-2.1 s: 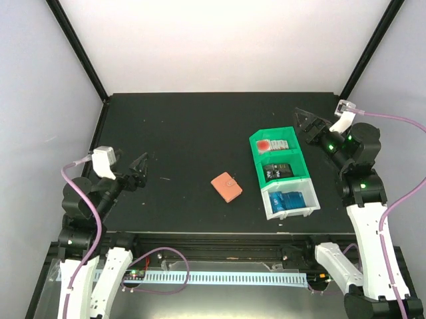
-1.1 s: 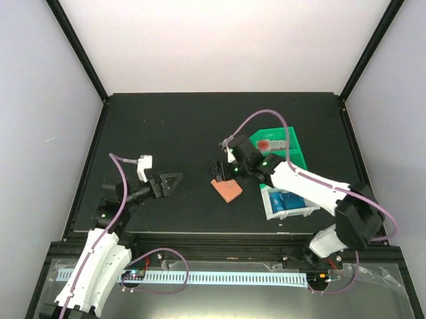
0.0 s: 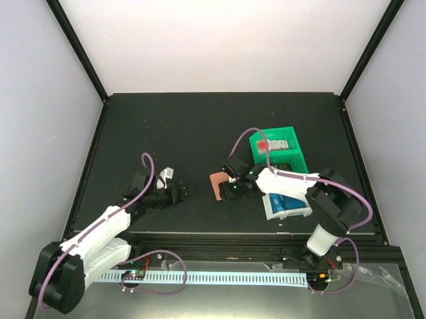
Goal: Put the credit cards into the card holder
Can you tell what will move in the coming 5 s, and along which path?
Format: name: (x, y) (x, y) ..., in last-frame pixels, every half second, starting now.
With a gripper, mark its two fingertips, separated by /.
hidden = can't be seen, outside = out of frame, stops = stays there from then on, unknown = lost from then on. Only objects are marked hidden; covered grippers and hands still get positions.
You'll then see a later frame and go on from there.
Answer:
pink leather card holder: (222, 185) (222, 185) (222, 185) (221, 184) (219, 183) (217, 183) (216, 184) (214, 184) (214, 184) (214, 185) (214, 181)
robot's left gripper: (182, 198)/(196, 191) (194, 198)/(209, 190) (199, 198)/(214, 191) (206, 194)/(219, 188) (212, 190)/(215, 189) (213, 188)/(214, 188) (211, 189)/(212, 189) (211, 189)/(212, 189) (210, 190)/(212, 189) (207, 191)/(212, 190) (194, 186)/(212, 181)
robot's right gripper: (220, 195)/(236, 192) (219, 186)/(232, 183) (223, 184)/(230, 182) (222, 182)/(228, 181) (218, 183)/(225, 183) (215, 183)/(227, 181) (234, 179)/(244, 178) (222, 182)/(229, 182) (226, 180)/(228, 180) (226, 183)/(226, 183) (224, 175)/(224, 175)

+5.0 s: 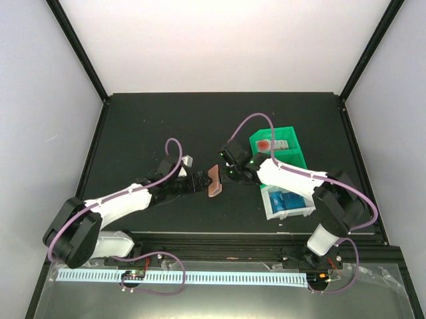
pink leather card holder: (214, 181) (213, 181) (210, 181) (208, 182) (212, 184) (211, 184) (209, 184) stops
robot's left gripper: (194, 185)/(212, 181) (197, 182)/(215, 179) (197, 184)/(215, 182) (197, 186)/(210, 185) (199, 186)/(204, 185) (198, 187)/(205, 186) (187, 185)/(198, 182) (181, 183)/(192, 181) (195, 189)/(199, 188) stops
robot's right gripper: (224, 175)/(224, 175) (221, 176)/(221, 176) (220, 176)/(220, 176) (220, 176)/(220, 176) (225, 174)/(235, 173) (214, 174)/(220, 173) (205, 182)/(209, 181) (197, 184)/(202, 183) (198, 184)/(202, 184) (205, 182)/(210, 182) (212, 185)/(218, 184)

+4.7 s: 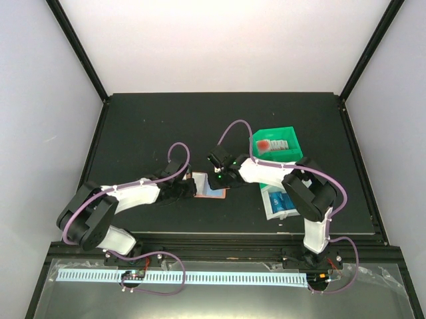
blue credit card: (278, 202) (278, 202) (278, 202) (279, 203) (278, 202) (275, 196) stops
robot's left gripper: (194, 191)/(196, 191) (195, 191)/(199, 191) (200, 182)/(208, 182) (200, 185)/(206, 185) (200, 185)/(206, 185) stops
robot's right gripper: (210, 185)/(217, 184) (210, 171)/(219, 170) (266, 178)/(281, 181) (271, 176)/(286, 179) (283, 192)/(295, 197) (276, 188)/(292, 193) (273, 188)/(289, 192) (269, 192)/(285, 196) (273, 192)/(282, 193) (271, 189)/(278, 191) (270, 191)/(283, 194)

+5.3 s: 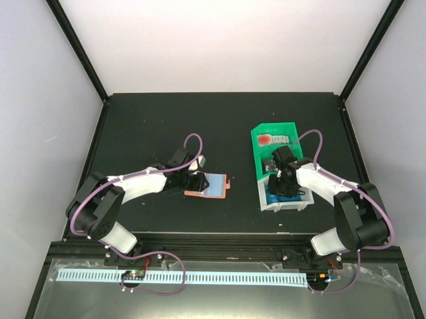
green and white card bins: (280, 167) (279, 167) (277, 167) (275, 167) (272, 167) (270, 167) (268, 167) (268, 167) (267, 167) stops
blue credit card: (274, 194) (271, 194) (268, 193) (264, 193) (261, 192) (258, 191) (256, 191) (255, 190) (255, 190) stops
robot's left gripper: (204, 185)/(208, 185) (204, 185)/(209, 185) (204, 186)/(208, 186) (204, 186)/(208, 187) (204, 186)/(208, 187) (204, 186)/(208, 187) (204, 186)/(208, 187) (204, 187)/(208, 187) (204, 187)/(208, 188) (205, 188)/(212, 188) (226, 194)/(234, 196)
robot's right gripper: (270, 192)/(278, 194) (268, 189)/(274, 191) (264, 188)/(270, 190) (260, 189)/(266, 191) (255, 187)/(263, 190) (253, 187)/(260, 189) (253, 188)/(258, 190) (251, 187)/(254, 188) (250, 187)/(257, 188) (250, 192)/(261, 193) (247, 192)/(253, 193)

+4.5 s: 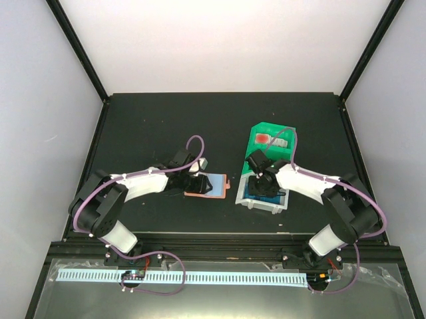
robot's left gripper: (204, 188)/(212, 188) (226, 194)/(234, 196) (229, 197)/(235, 199) (230, 198)/(236, 200) (230, 198)/(236, 199) (230, 197)/(236, 199) (231, 197)/(236, 198) (231, 197)/(236, 198) (231, 197)/(236, 198) (230, 195)/(237, 198) (231, 184)/(244, 186)
robot's right gripper: (250, 192)/(261, 193) (247, 192)/(253, 193) (243, 188)/(248, 190) (241, 186)/(245, 188) (246, 187)/(248, 188) (250, 187)/(253, 188) (252, 186)/(252, 186) (249, 185)/(249, 185) (248, 183)/(248, 183) (255, 182)/(255, 182) (260, 175)/(260, 175)

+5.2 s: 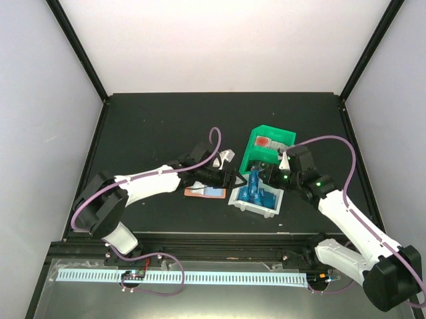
blue credit card: (254, 181) (251, 178) (250, 173) (248, 170) (245, 166) (244, 164) (246, 162) (248, 159) stops
robot's left gripper: (234, 184)/(246, 183) (245, 183)/(251, 181) (247, 181)/(247, 181) (244, 173)/(244, 173) (240, 170)/(240, 170) (237, 169)/(238, 169) (237, 168)/(237, 168) (236, 170)/(237, 170) stops
robot's right gripper: (259, 175)/(259, 175) (255, 172)/(255, 172) (254, 171)/(257, 174) (252, 166)/(258, 171) (249, 164)/(249, 165) (249, 163)/(249, 163) (250, 161)/(250, 161) (252, 158)/(252, 158) stops

